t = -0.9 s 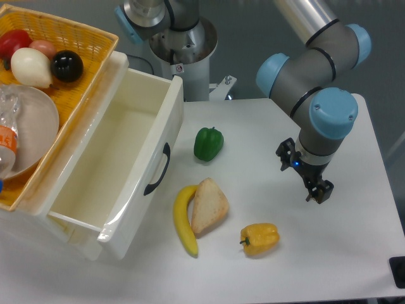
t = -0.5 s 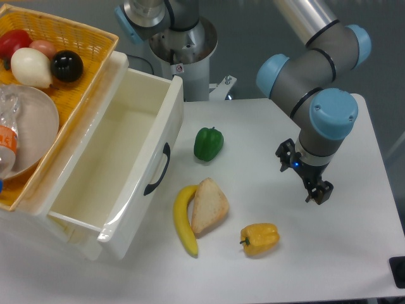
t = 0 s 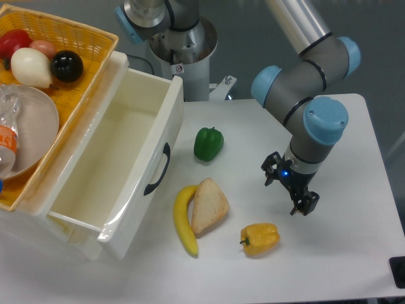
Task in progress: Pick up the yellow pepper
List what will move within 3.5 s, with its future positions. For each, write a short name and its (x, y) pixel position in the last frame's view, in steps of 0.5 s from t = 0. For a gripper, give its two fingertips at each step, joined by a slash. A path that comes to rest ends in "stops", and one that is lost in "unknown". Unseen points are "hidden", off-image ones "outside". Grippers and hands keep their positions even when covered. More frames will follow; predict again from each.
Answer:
yellow bell pepper: (260, 239) (260, 239) (260, 239) (260, 239) (260, 239) (259, 237) (270, 227) (287, 206)
black robot gripper: (266, 184)/(292, 214) (265, 198)/(290, 227) (259, 212)/(282, 242) (252, 219)/(274, 248) (246, 225)/(266, 253) (248, 226)/(263, 250) (260, 215)/(274, 239) (276, 195)/(294, 219)

